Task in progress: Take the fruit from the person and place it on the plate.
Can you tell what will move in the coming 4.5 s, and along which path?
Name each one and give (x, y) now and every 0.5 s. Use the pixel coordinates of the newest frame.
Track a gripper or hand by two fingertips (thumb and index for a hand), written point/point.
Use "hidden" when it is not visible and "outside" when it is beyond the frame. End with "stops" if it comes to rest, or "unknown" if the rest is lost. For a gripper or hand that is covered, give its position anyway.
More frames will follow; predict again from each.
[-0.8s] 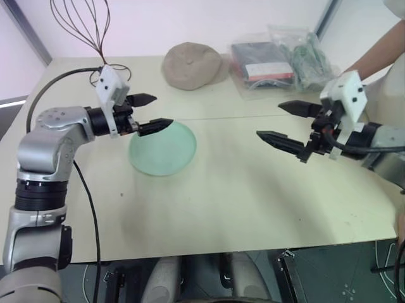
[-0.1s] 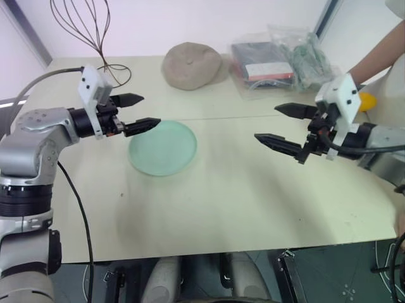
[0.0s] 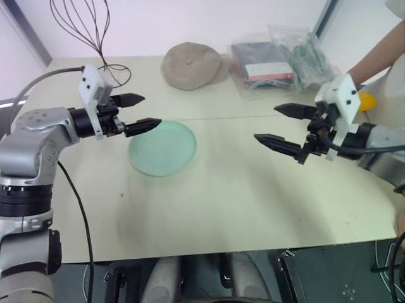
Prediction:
yellow oblong fruit: (356, 102) (355, 102) (282, 92) (209, 81) (151, 73) (153, 82) (156, 92) (163, 119) (169, 137) (170, 145)
left gripper: (162, 120)/(146, 98) (162, 120)/(146, 98) (165, 110)/(147, 91) (167, 101)/(149, 85) (170, 92)/(151, 79) (170, 96)/(154, 85) (170, 100)/(158, 92) (171, 126)/(159, 117) (173, 143)/(159, 130) (172, 145)/(158, 130)
right gripper: (254, 135)/(273, 109) (254, 136)/(273, 109) (253, 134)/(273, 108) (252, 133)/(272, 106) (251, 132)/(271, 105) (251, 132)/(271, 105) (251, 131)/(271, 105) (248, 135)/(269, 109) (247, 139)/(268, 114) (246, 141)/(267, 116)
human hand: outside outside outside outside (137, 68)/(132, 62) (208, 84)/(203, 78) (279, 99)/(274, 94) outside (311, 112)/(304, 105) (313, 112)/(306, 105)

